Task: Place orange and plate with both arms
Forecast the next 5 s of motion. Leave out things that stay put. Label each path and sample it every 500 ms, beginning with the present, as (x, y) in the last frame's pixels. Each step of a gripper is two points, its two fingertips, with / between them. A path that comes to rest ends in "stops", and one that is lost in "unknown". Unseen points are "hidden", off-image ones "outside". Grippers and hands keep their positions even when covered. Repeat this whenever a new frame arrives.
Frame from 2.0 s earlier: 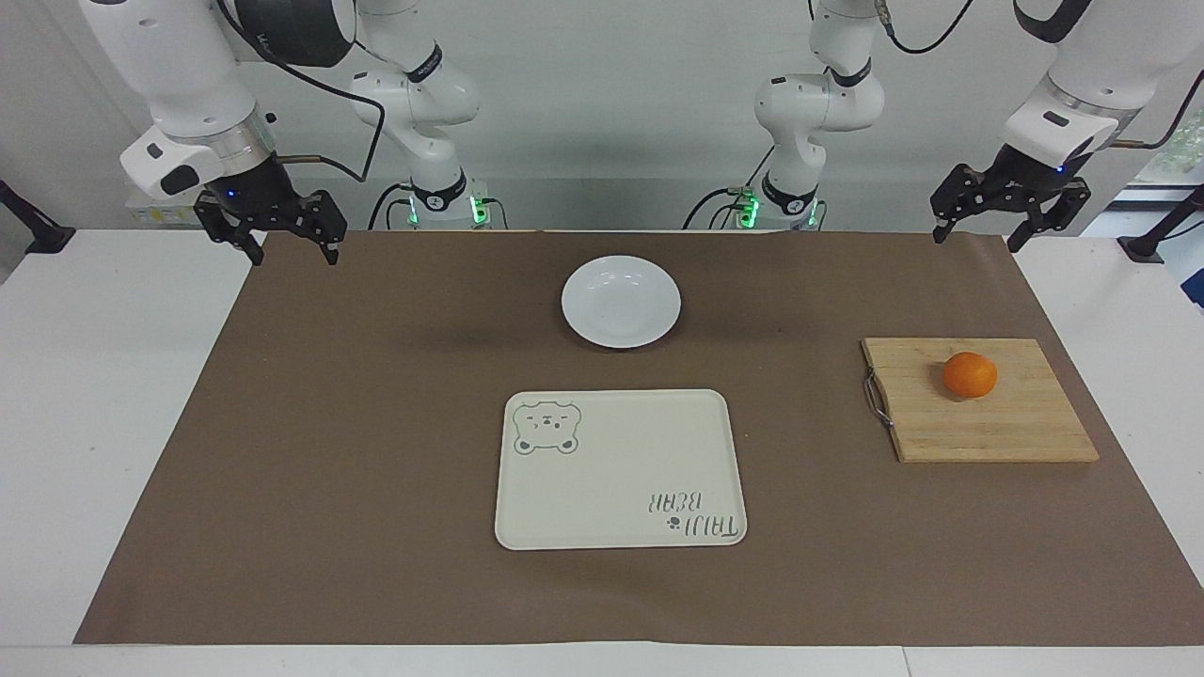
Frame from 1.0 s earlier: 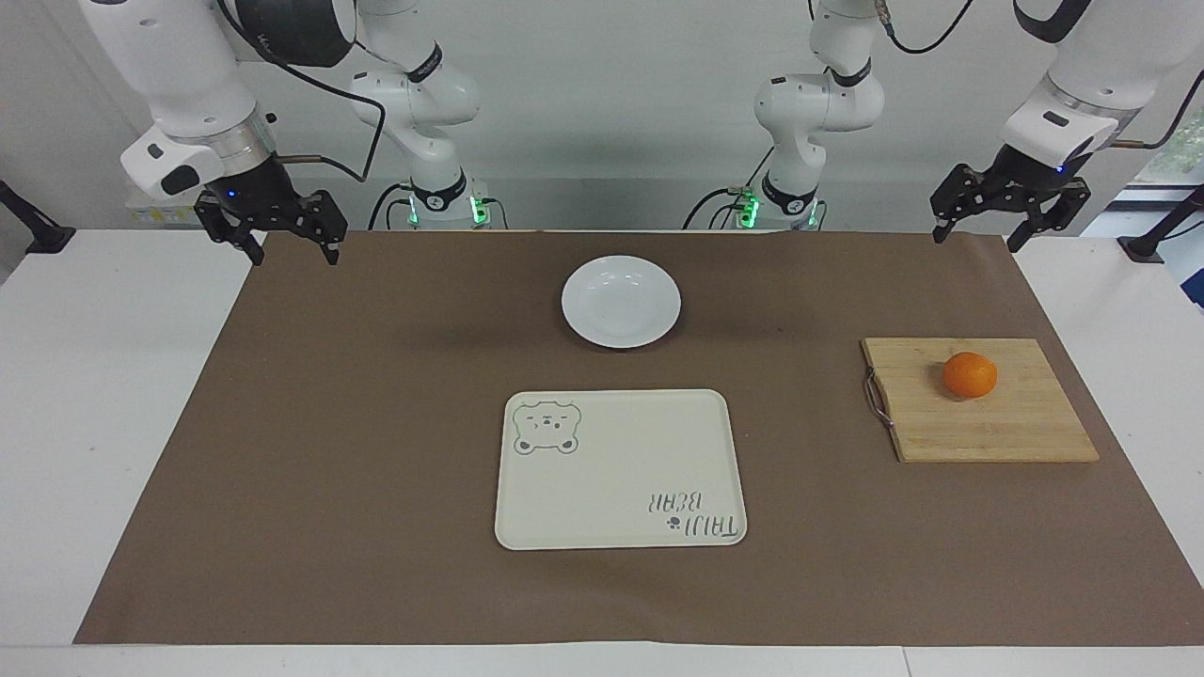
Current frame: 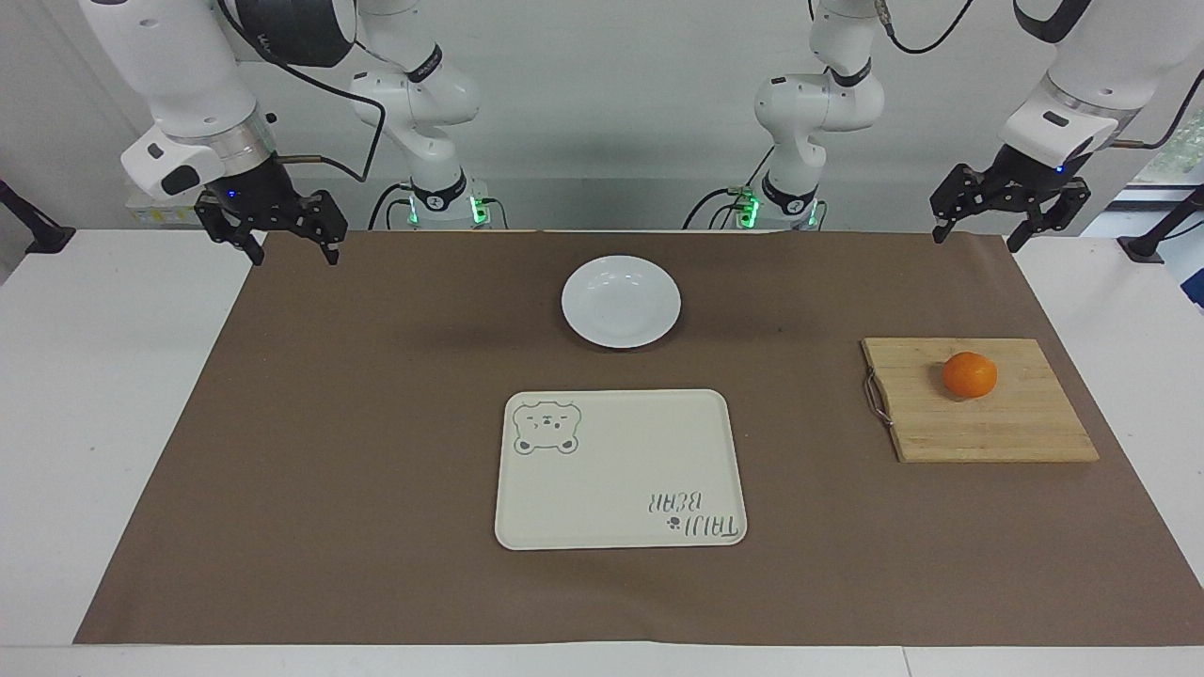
robot's left gripper: (943, 238)/(1013, 245) (943, 238)/(1013, 245) (943, 238)/(1012, 245) (942, 237)/(1011, 244) (942, 237)/(1011, 244) (950, 241)/(1021, 249) (1001, 290)/(1073, 300) (992, 360)/(1055, 370) (953, 379)/(1007, 387) (956, 380)/(1010, 386) (964, 378)/(1006, 383)

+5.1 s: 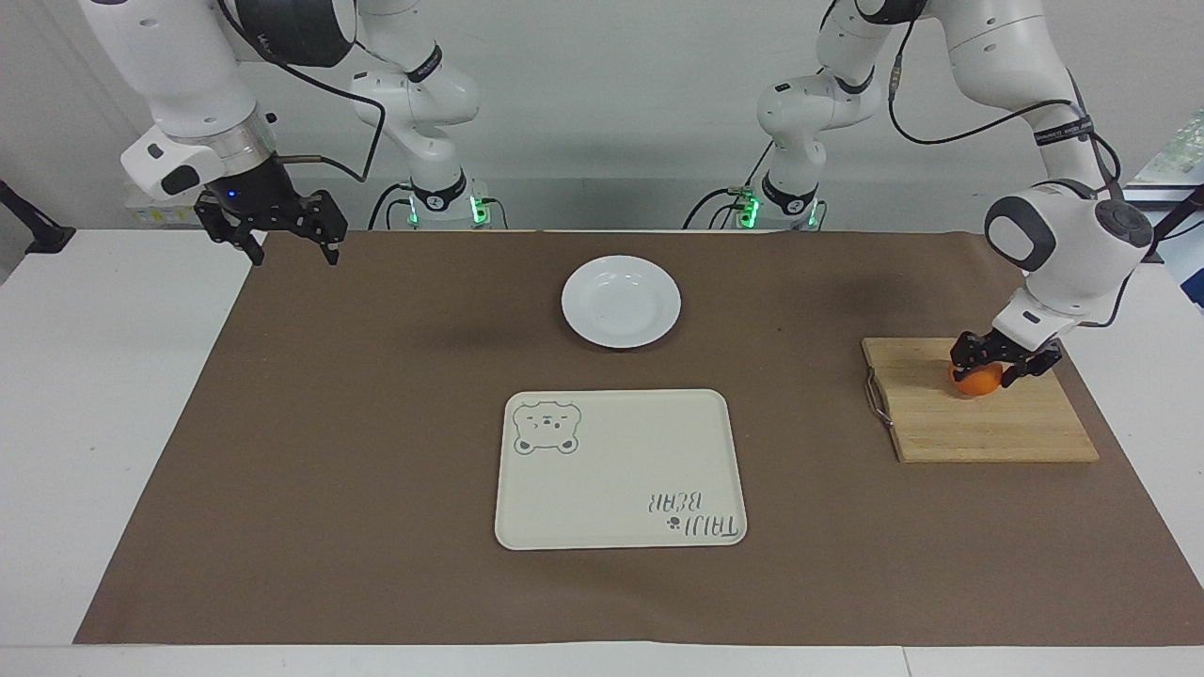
orange: (978, 372) (964, 349) (871, 327) (762, 303) (666, 290) (626, 292) (619, 300) (610, 308) stops
robot's left gripper: (963, 379)/(1006, 383) (951, 354)/(998, 362) (852, 328)/(897, 337) (736, 311)/(779, 312) (638, 296)/(676, 296) (603, 301)/(639, 302) (600, 301)/(639, 301) (603, 307)/(650, 308) (703, 336)/(757, 341) (836, 307)/(900, 315) (939, 262)/(1009, 271)
robot's right gripper: (262, 258)/(332, 258) (262, 258)/(332, 258) (262, 258)/(332, 258) (262, 258)/(332, 258) (262, 258)/(332, 258) (262, 258)/(332, 258) (262, 258)/(332, 258) (279, 259)/(347, 256) (353, 280)/(411, 267) (436, 301)/(485, 284) (482, 302)/(522, 285)

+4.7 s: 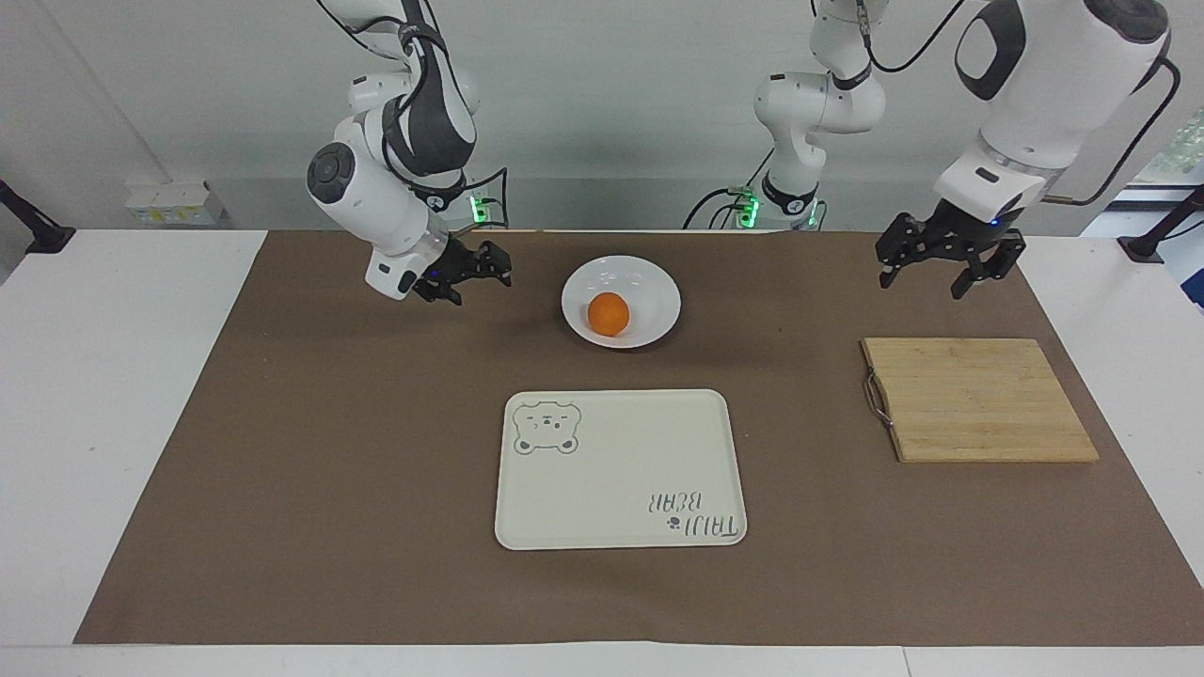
orange: (608, 314) (608, 314) (608, 314) (609, 314) (611, 314) (604, 313) (592, 310) (571, 334) (554, 387) (603, 443) (634, 444)
white plate: (621, 301) (621, 301) (621, 301) (621, 301) (624, 302) (619, 300) (612, 300) (599, 330) (580, 386) (599, 437) (614, 461)
robot's left gripper: (891, 283)/(958, 292) (956, 248)/(1028, 258) (953, 239)/(1026, 249) (955, 235)/(1025, 241) stops
robot's right gripper: (463, 300)/(508, 282) (505, 304)/(542, 289) (535, 308)/(562, 294) (567, 308)/(589, 297) (587, 304)/(590, 303) (585, 302)/(588, 301) (573, 303)/(575, 302) (551, 329)/(554, 328) (536, 379)/(539, 379) (553, 424)/(556, 424) (570, 445)/(577, 445)

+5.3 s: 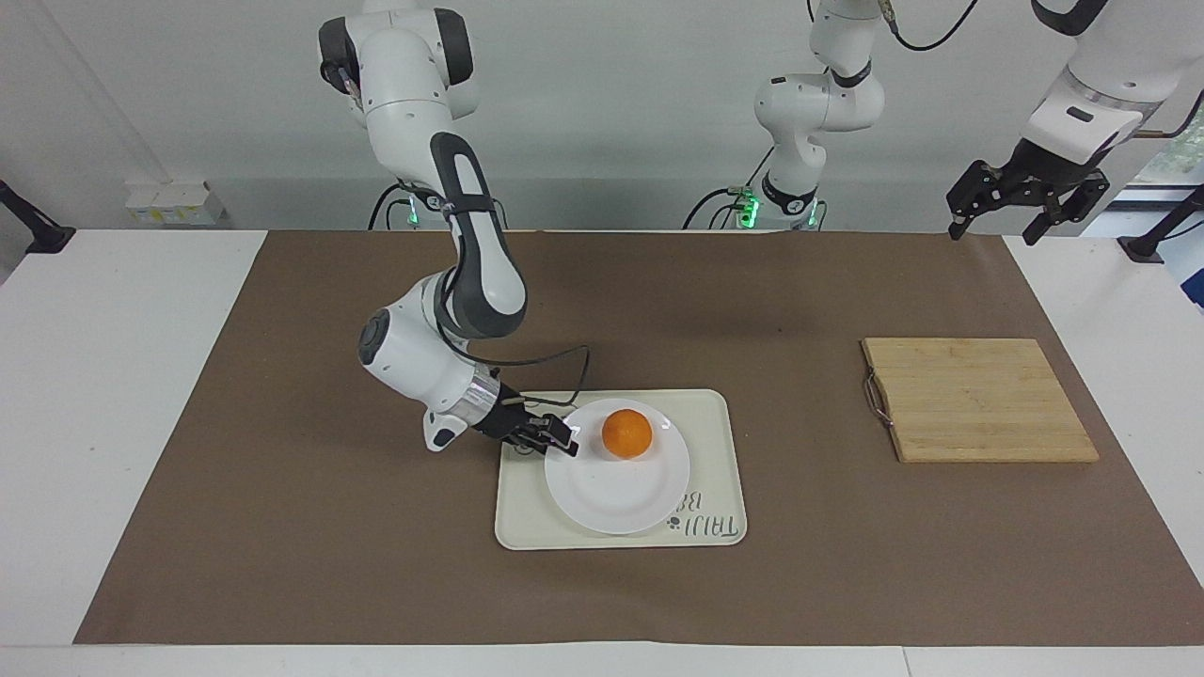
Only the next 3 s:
robot's right gripper: (549, 450)/(573, 451) (477, 450)/(525, 445) (371, 414)/(436, 405) (296, 364)/(365, 358) (264, 301)/(333, 300) (260, 264)/(329, 262) (266, 261)/(333, 259)

